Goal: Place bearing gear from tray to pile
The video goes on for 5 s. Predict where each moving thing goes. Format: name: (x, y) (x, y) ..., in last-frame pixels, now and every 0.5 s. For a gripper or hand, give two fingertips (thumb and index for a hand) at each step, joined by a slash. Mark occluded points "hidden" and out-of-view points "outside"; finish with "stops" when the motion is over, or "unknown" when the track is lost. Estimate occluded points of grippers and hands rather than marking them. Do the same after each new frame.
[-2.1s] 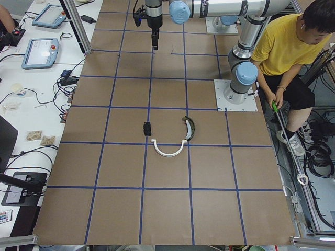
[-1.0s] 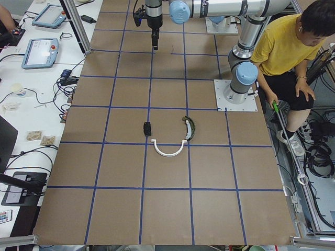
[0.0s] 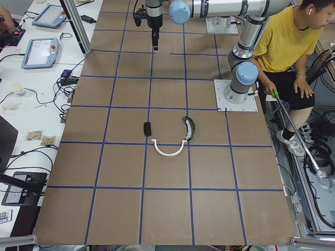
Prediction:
green-handled reacher tool: (302, 140) hidden hidden hidden hidden hidden (332, 80) (332, 80) (332, 79) stops
hand on the left: (276, 91)/(274, 97) outside outside outside outside outside (329, 79)/(330, 85) (329, 79)/(330, 85) (329, 78)/(330, 85) (326, 77)/(327, 84) (326, 75)/(326, 82)
hand on the right: (296, 93)/(302, 98) (296, 67)/(300, 71) (296, 51)/(299, 54) outside outside outside (321, 30)/(329, 30) outside outside outside (329, 25)/(333, 22)
robot's right gripper: outside outside outside outside outside outside (162, 3)/(161, 2) (162, 38)/(162, 36) (165, 56)/(164, 54) (159, 44)/(158, 37) (159, 5)/outside

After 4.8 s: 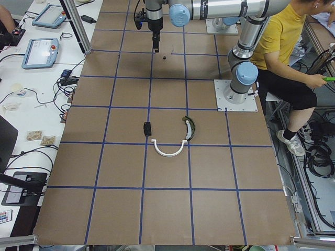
small black bearing gear: (164, 58) (164, 58) (164, 58) (164, 58) (164, 58) (164, 58) (164, 58) (163, 59) (157, 62) (151, 65) (151, 84)
green-handled reacher tool: (330, 79) (331, 75) (332, 71) hidden hidden hidden hidden hidden hidden hidden hidden
hand on the left: (325, 77)/(325, 84) (329, 73)/(328, 79) (332, 68)/(331, 75) outside outside outside outside outside outside outside outside
robot's left gripper: (157, 53)/(158, 42) (154, 54)/(155, 44) (153, 58)/(155, 49) (157, 60)/(158, 51) (161, 59)/(162, 51) (162, 60)/(162, 54) (162, 60)/(163, 56) (163, 60)/(164, 57) (163, 60)/(164, 58) (153, 63)/(154, 61) (143, 83)/(143, 81)
robot's right gripper: (158, 20)/(156, 13) outside outside outside outside outside outside outside outside outside (163, 9)/(163, 7)

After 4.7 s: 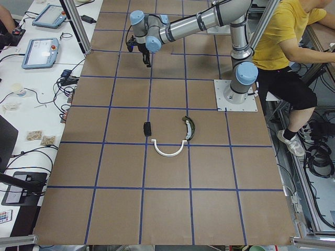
small black bearing gear: (149, 66) (152, 92) (155, 118) (159, 128) (161, 130) (162, 131) stops
small black bearing gear: hidden hidden (167, 29) (169, 46) (166, 55) (163, 59) stops
robot's left gripper: (149, 67)/(149, 65) (143, 93)/(144, 90) (154, 121)/(154, 118) (159, 130)/(160, 127) (160, 132)/(161, 129) (162, 133)/(162, 129) (164, 134)/(164, 126) (150, 120)/(151, 107) (141, 84)/(143, 73) (150, 64)/(152, 54) (160, 63)/(160, 54)
robot's right gripper: outside (163, 14)/(163, 12) (167, 28)/(167, 27) (170, 49)/(169, 47) (164, 59)/(164, 56) (158, 48)/(157, 42) (157, 14)/(156, 6) outside outside outside outside

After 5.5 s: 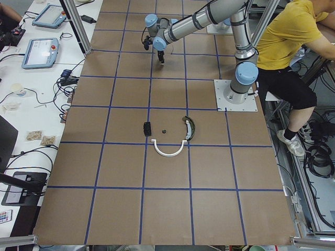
small black bearing gear: (162, 62) (158, 67) (153, 71) (149, 76) (154, 96) (160, 116) (163, 127) (164, 128) (164, 128) (164, 129) (169, 128)
green-handled reacher tool: hidden hidden hidden hidden hidden (316, 93) (288, 107) (271, 119) (276, 127) (282, 134) (287, 138)
hand on the left: outside outside outside outside outside (297, 75)/(295, 82) (282, 79)/(278, 84) (274, 94)/(269, 98) (283, 104)/(277, 107) (292, 111)/(285, 114) (301, 109)/(294, 113)
hand on the right: outside outside outside outside outside (301, 49)/(304, 52) (287, 69)/(287, 74) (277, 93)/(274, 99) (286, 101)/(283, 108) (296, 109)/(293, 116) (310, 120)/(310, 125)
robot's left gripper: (163, 63)/(163, 55) (163, 63)/(163, 58) (161, 63)/(161, 60) (149, 78)/(149, 75) (151, 108)/(151, 105) (161, 126)/(161, 122) (164, 128)/(164, 124) (164, 129)/(164, 126) (163, 131)/(164, 123) (163, 131)/(165, 119) (165, 129)/(166, 120)

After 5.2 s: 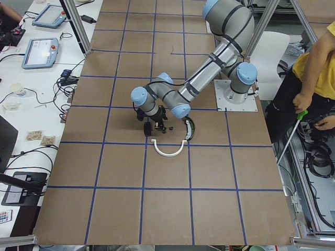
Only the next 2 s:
green-handled reacher tool: (289, 140) (296, 167) (302, 194) (304, 213) (303, 223)
hand on the left: (305, 109)/(298, 112) (305, 146)/(301, 151) (305, 184)/(304, 190) outside outside
robot's left gripper: (165, 129)/(167, 120) (158, 124)/(159, 111) (141, 93)/(143, 81) (142, 63)/(145, 52) (151, 50)/(154, 39)

